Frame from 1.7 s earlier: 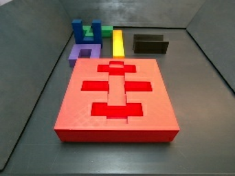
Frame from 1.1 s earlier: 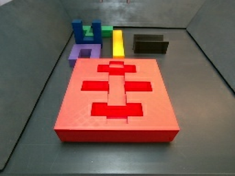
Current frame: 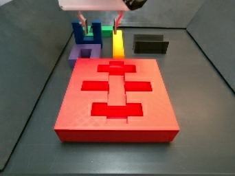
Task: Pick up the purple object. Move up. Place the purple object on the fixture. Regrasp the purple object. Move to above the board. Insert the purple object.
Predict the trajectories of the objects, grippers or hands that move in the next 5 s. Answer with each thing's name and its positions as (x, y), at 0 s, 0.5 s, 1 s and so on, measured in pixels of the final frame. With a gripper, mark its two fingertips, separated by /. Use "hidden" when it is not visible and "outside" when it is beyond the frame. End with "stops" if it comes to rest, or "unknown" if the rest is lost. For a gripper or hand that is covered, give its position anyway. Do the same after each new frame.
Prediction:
purple U-shaped block: (85, 55) (85, 55) (85, 55) (85, 55) (85, 55) (85, 55) (84, 54) (83, 53) (85, 51) (84, 49) (82, 42)
gripper: (114, 33)/(87, 33) (112, 43)/(86, 42) (108, 53)/(83, 52) (106, 56)/(81, 54) (105, 60)/(80, 58) (106, 62)/(82, 61) (104, 63)/(80, 61) (98, 61)/(87, 60) (100, 59)/(89, 58) (100, 57)/(89, 57) (99, 49)/(87, 49)

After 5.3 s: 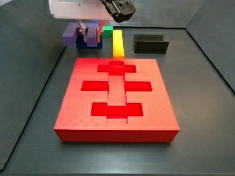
purple U-shaped block: (81, 34) (90, 26) (109, 9) (122, 4) (133, 3) (141, 6) (145, 14) (148, 20) (155, 28) (155, 33) (151, 36)
gripper: (98, 41)/(86, 40) (107, 33)/(95, 33) (127, 16)/(114, 15) (141, 8)/(127, 8) (152, 5)/(139, 5) (160, 2)/(146, 2) (163, 12)/(151, 12) (165, 18)/(154, 18) (172, 26)/(161, 27) (172, 32)/(161, 33) (167, 33)/(156, 34)

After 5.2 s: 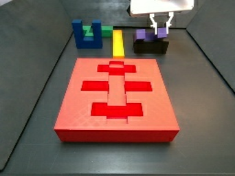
gripper: (166, 34)/(156, 35) (173, 34)/(149, 36) (184, 21)/(158, 24) (194, 12)/(165, 16) (196, 12)/(168, 15) (191, 10)/(165, 14) (181, 15)/(157, 19) (176, 16)/(152, 20) (175, 20)/(151, 23) (172, 23)/(148, 25) (177, 23)/(153, 26)

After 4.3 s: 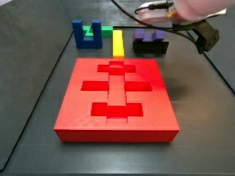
gripper: (173, 21)/(149, 23) (174, 23)/(150, 25) (176, 27)/(152, 30) (173, 33)/(150, 35) (171, 35)/(148, 36) (163, 35)/(153, 36) (162, 35)/(152, 35) (163, 34)/(153, 35) (163, 34)/(153, 35) outside outside

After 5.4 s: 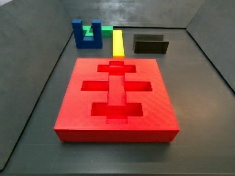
purple U-shaped block: hidden hidden hidden hidden (116, 2) (126, 10) (133, 30) (134, 54) (123, 76) (116, 84) (115, 90)
gripper: outside outside outside outside outside outside outside (171, 44)/(146, 43) (157, 69)/(133, 69) (143, 82)/(121, 81) (147, 85)/(126, 84)

